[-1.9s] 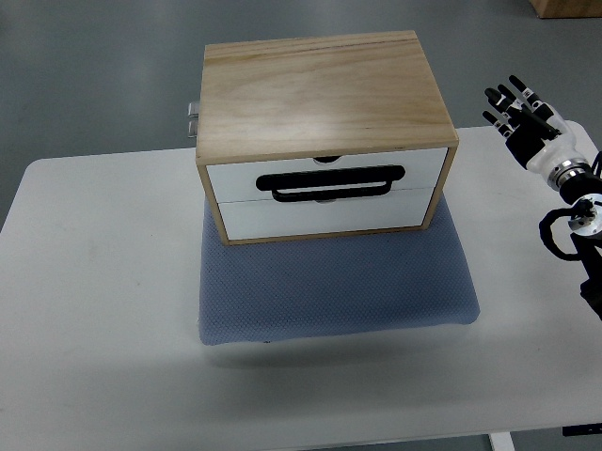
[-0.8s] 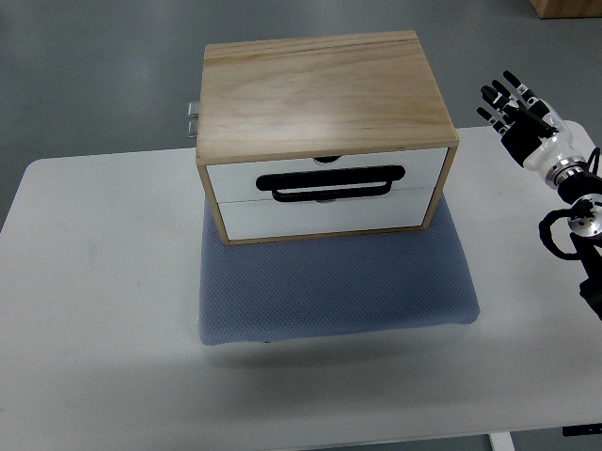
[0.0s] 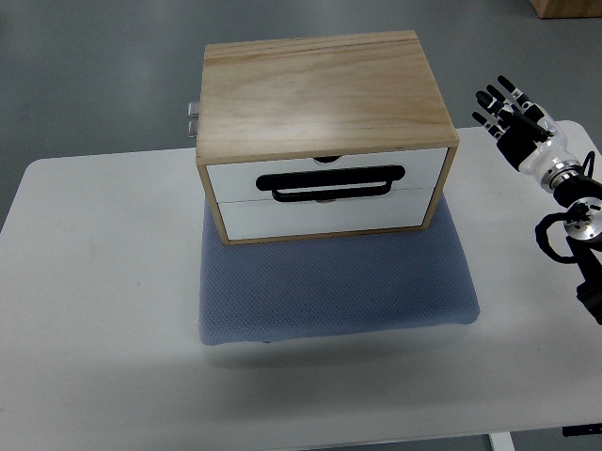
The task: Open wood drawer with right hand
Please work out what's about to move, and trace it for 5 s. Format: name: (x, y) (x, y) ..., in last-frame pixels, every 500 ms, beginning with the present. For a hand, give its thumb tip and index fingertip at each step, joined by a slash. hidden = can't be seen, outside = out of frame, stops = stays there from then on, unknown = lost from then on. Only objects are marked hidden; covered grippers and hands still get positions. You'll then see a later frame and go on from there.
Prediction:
black and white robot hand: (479, 94)/(500, 78) (480, 93)/(501, 77) (484, 72)/(504, 49) (479, 48)/(489, 7) (456, 45)/(435, 18) (396, 112)/(338, 48) (358, 178)/(289, 123) (343, 217)/(283, 171) (345, 226)/(292, 179) (352, 229)/(303, 180) (359, 234)/(310, 186)

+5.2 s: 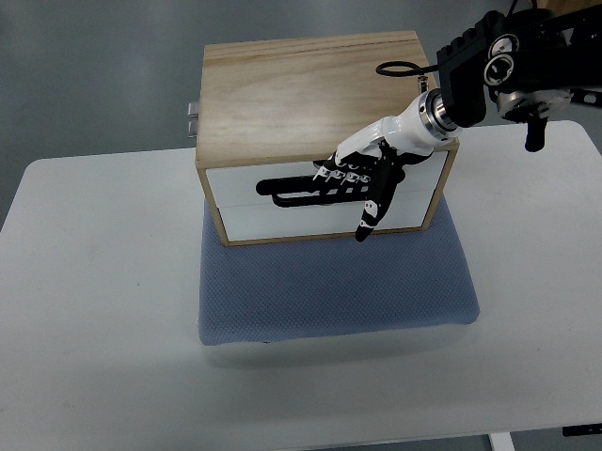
white-fronted wooden drawer with black handle: (327, 179) (330, 195) (333, 204) (335, 211) stops
black and white robot hand: (359, 239)/(309, 191) (375, 268)/(314, 224) (385, 285)/(316, 241) (391, 301)/(319, 258) (396, 311)/(320, 266) (393, 288)/(316, 239) (373, 211)/(299, 154) outside outside outside outside

